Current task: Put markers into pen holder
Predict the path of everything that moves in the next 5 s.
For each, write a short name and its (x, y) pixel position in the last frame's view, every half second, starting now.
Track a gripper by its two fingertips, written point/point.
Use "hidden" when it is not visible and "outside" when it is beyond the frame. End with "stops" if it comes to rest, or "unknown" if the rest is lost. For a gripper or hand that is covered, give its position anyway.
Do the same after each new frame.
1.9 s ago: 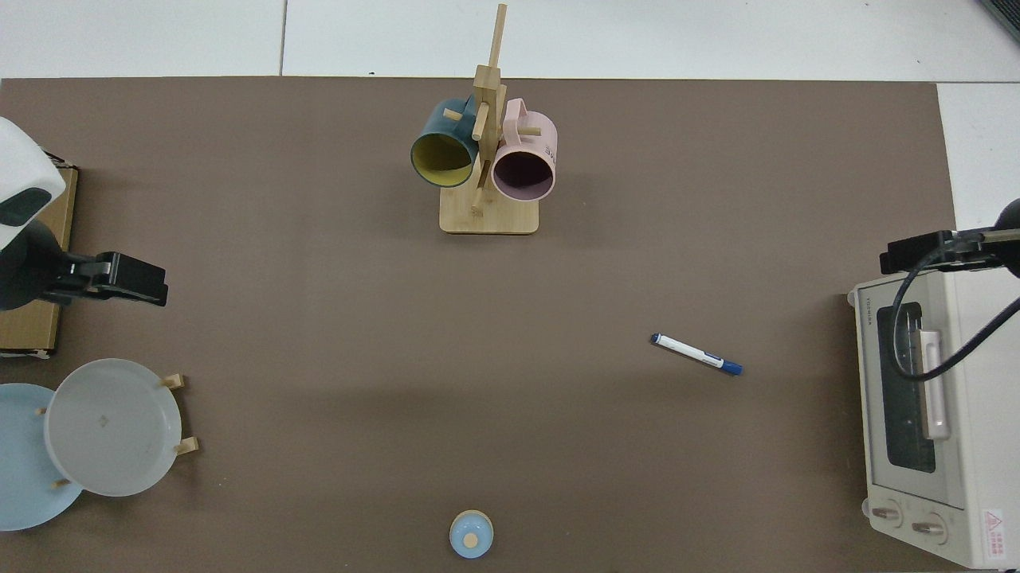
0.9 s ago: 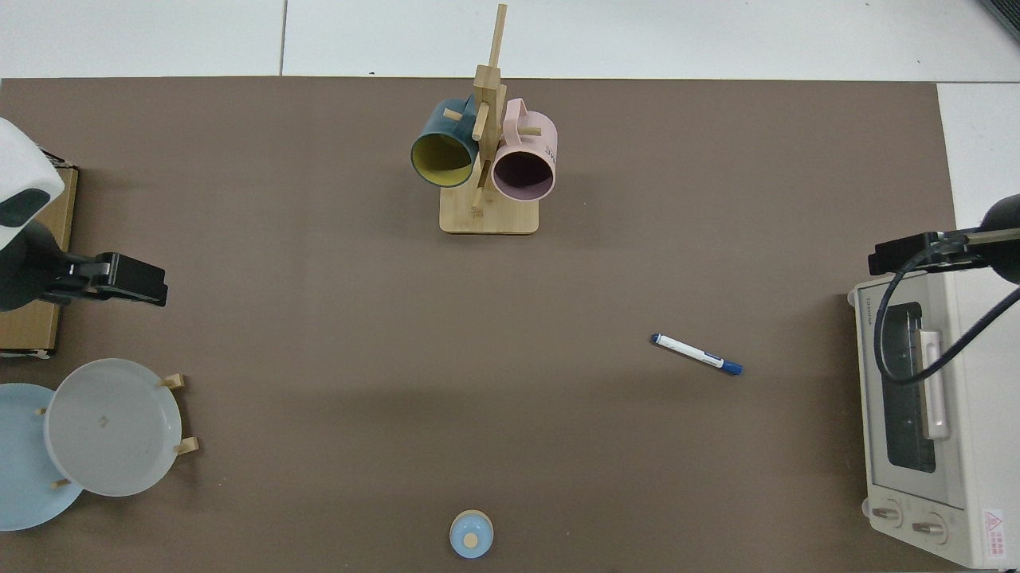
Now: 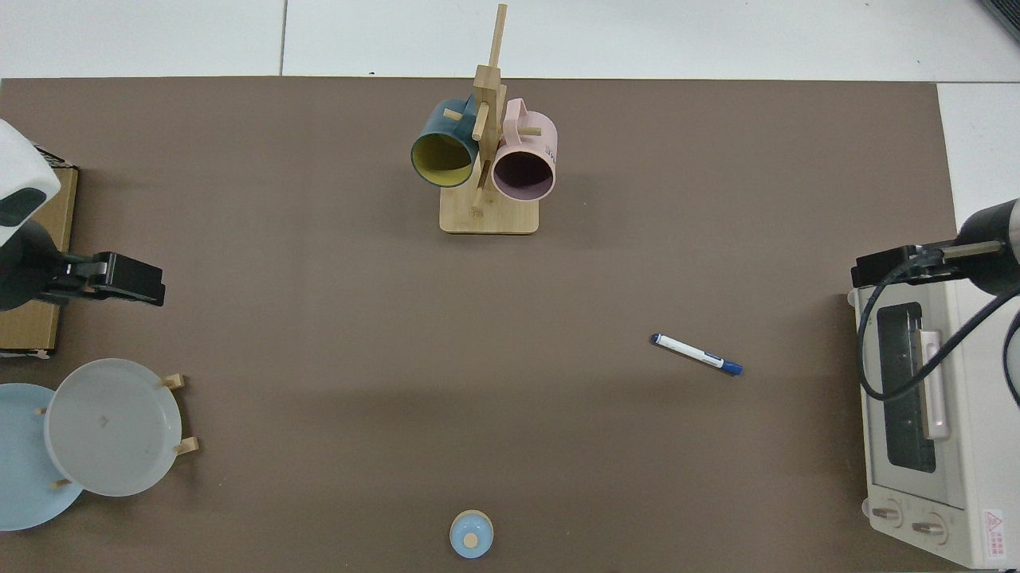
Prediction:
white marker with blue cap: (696, 353) (696, 353) (696, 353) (696, 353) (696, 353) (696, 353) (696, 353) (692, 363) (649, 359) (596, 347) (531, 334)
robot's left gripper: (156, 296)/(65, 296) (156, 296)/(65, 296) (156, 296)/(65, 296) (156, 296)/(65, 296) (156, 296)/(65, 296) (156, 296)/(65, 296) (153, 296)/(62, 296) (155, 298)/(64, 298) (197, 318)/(106, 308) (233, 349)/(162, 310) (267, 356)/(232, 291)
robot's right gripper: (941, 273)/(859, 279) (909, 333)/(834, 299) (801, 362)/(760, 302) (740, 368)/(722, 310) (725, 378)/(713, 322) (719, 385)/(706, 330) (715, 388)/(702, 341) (705, 369)/(701, 359) (669, 361)/(664, 352) (610, 343)/(606, 333) (559, 326)/(556, 314)

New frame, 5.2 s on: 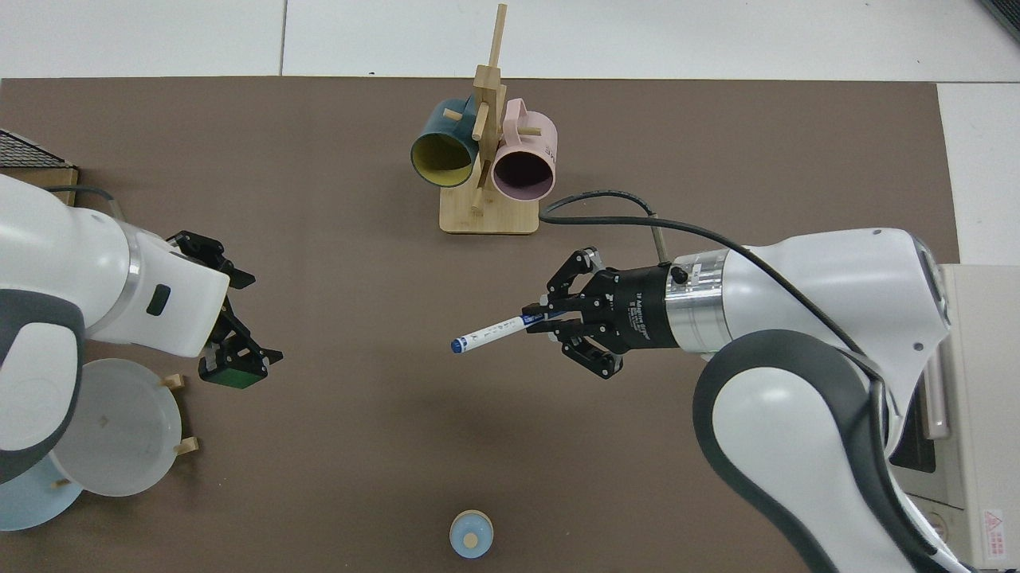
white marker with blue cap: (505, 329) (407, 325) (395, 325) (397, 324) (398, 322) (414, 326) (319, 308) (183, 280) (14, 267) hidden hidden
robot's left gripper: (279, 355)/(256, 283) (316, 370)/(310, 287) (333, 377)/(335, 287) (347, 362)/(348, 306) (363, 334)/(364, 315) (364, 334)/(365, 316) (260, 321)/(259, 304) (114, 298)/(112, 280) outside outside outside
robot's right gripper: (521, 325)/(518, 312) (441, 325)/(439, 311) (429, 326)/(427, 311) (429, 325)/(428, 311) (429, 324)/(428, 310) (430, 337)/(427, 300) (479, 358)/(457, 285) (660, 319)/(609, 270) (822, 287)/(750, 268) (935, 286)/(854, 288) (933, 289)/(850, 295)

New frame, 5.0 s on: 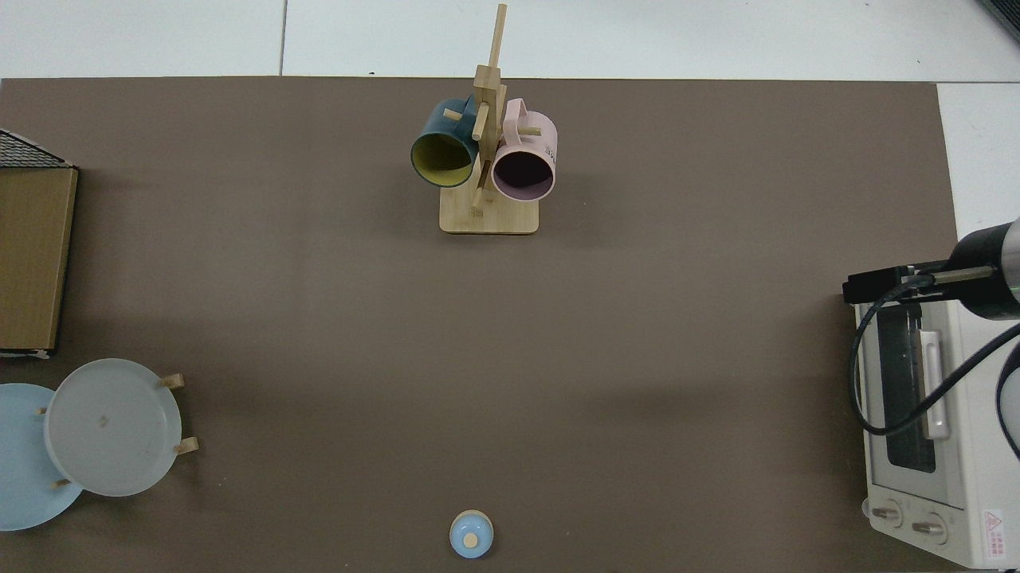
robot's left gripper: outside outside outside outside outside (57, 262)/(31, 194) (194, 268)/(137, 225) (214, 261)/(146, 229) (175, 243)/(98, 205) (192, 266)/(104, 263) (197, 270)/(112, 268)
robot's right gripper: (933, 288)/(850, 294) (936, 287)/(853, 293) (928, 303)/(845, 311) stops

